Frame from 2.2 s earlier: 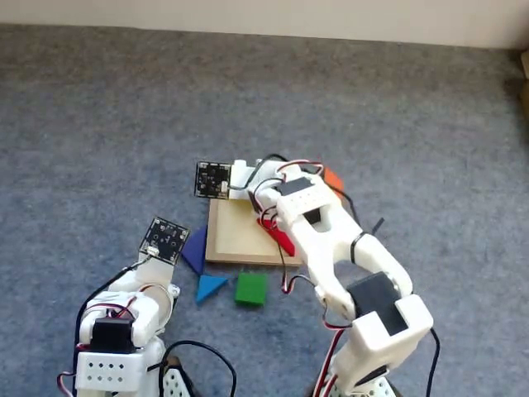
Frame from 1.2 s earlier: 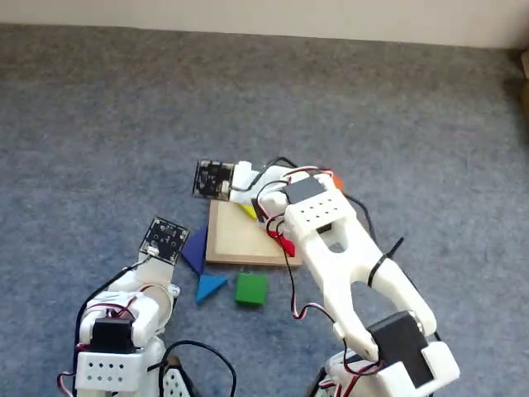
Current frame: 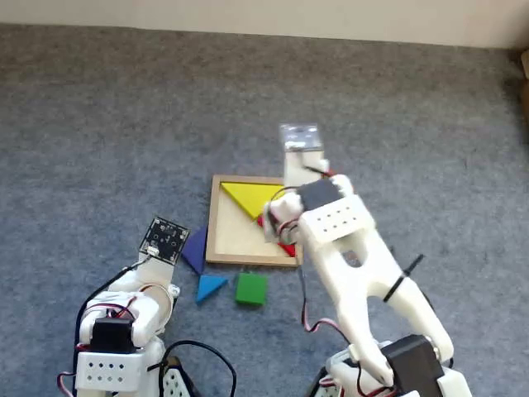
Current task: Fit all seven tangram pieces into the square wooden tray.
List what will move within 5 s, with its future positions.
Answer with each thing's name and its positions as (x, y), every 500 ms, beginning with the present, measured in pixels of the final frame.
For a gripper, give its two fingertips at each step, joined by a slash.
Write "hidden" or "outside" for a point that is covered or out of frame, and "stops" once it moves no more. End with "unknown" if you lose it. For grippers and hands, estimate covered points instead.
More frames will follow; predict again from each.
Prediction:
tan small triangle: hidden (374, 251) (373, 250) (373, 250) (373, 250) (373, 250) (369, 246) (369, 246) (369, 246) (368, 243) (371, 238)
right gripper: (286, 225)/(303, 222) (366, 223)/(383, 228) (362, 240)/(382, 250) (356, 243)/(379, 255) (362, 241)/(381, 255) (362, 241)/(381, 254) (367, 239)/(383, 252) (364, 240)/(381, 252) (362, 239)/(379, 251) (363, 235)/(381, 247) (369, 234)/(386, 237)

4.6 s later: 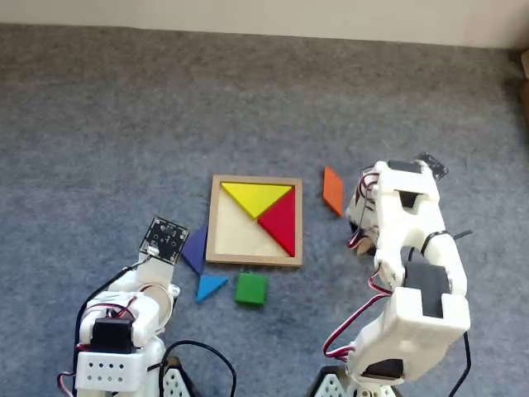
tan small triangle: (368, 242) (372, 237) (377, 231) hidden hidden (351, 238) hidden hidden hidden hidden hidden
right gripper: (364, 234)/(381, 246) (371, 234)/(388, 235) (378, 233)/(395, 224) (380, 235)/(394, 222) (381, 237)/(391, 222) (356, 242)/(368, 228) (347, 244)/(358, 230) (342, 246)/(352, 231) (338, 249)/(348, 234) (339, 248)/(349, 233) (327, 232)/(337, 218)

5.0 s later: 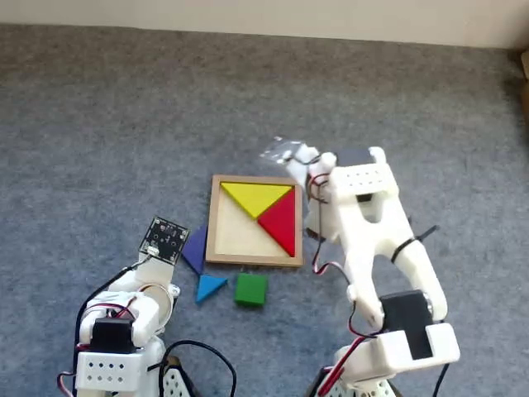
right gripper: (327, 232)/(337, 218) (279, 232)/(288, 217) (275, 242)/(285, 226) (272, 252)/(282, 236) (269, 253)/(281, 239) (268, 252)/(282, 239) (276, 243)/(290, 232) (284, 229)/(300, 223) (265, 246)/(283, 242) (259, 266)/(283, 263) (249, 285)/(280, 285)

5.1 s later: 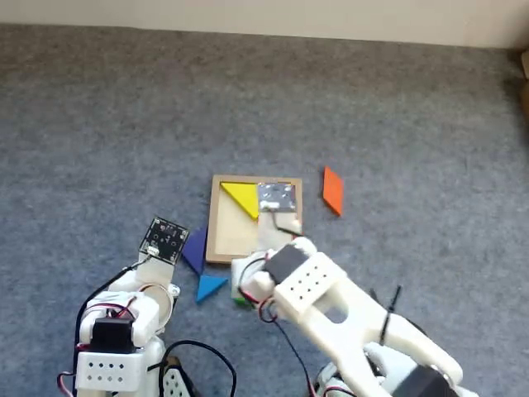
green square: (250, 289) hidden hidden hidden hidden hidden hidden hidden hidden (253, 225) (258, 235)
right gripper: (246, 289)/(279, 289) (233, 292)/(270, 290) (233, 291)/(269, 289) (232, 289)/(268, 288) (234, 290)/(268, 287) (237, 293)/(268, 287) (240, 296)/(269, 288) (242, 283)/(269, 274) (242, 260)/(269, 250) (242, 237)/(269, 226) (247, 243)/(273, 231)

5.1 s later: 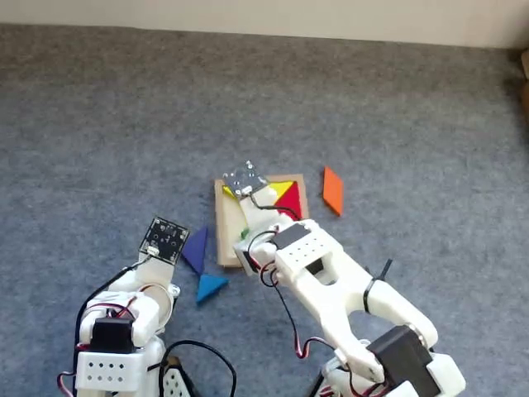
green square: (260, 237) (255, 236) hidden (259, 232) (265, 235) (264, 233) hidden hidden (268, 237) (270, 237) (273, 237)
right gripper: (248, 246)/(274, 233) (248, 241)/(274, 230) (246, 240)/(274, 229) (257, 242)/(279, 233) (268, 240)/(285, 234) (268, 229)/(285, 223) (258, 233)/(274, 227) (258, 238)/(273, 231) (269, 237)/(284, 227) (271, 240)/(285, 230) (272, 243)/(286, 233)

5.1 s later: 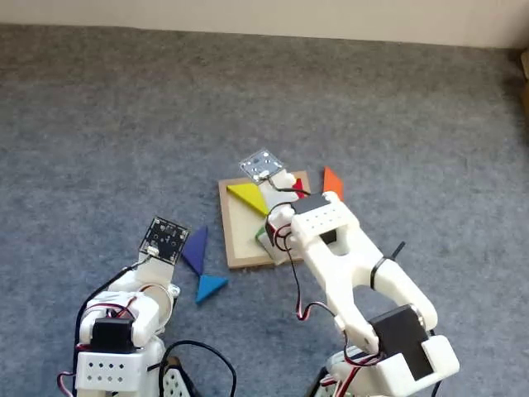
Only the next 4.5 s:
orange parallelogram: (332, 191) (332, 191) (332, 191) hidden hidden (310, 190) (247, 208) (246, 216) (247, 224) (250, 224)
right gripper: (272, 244)/(286, 233) (293, 223)/(311, 218) (326, 203)/(353, 205) (327, 198)/(350, 199) (330, 191)/(350, 193) (302, 198)/(321, 198) (242, 222)/(261, 217) (241, 228)/(260, 222) (239, 234)/(260, 227) (251, 235)/(271, 225)

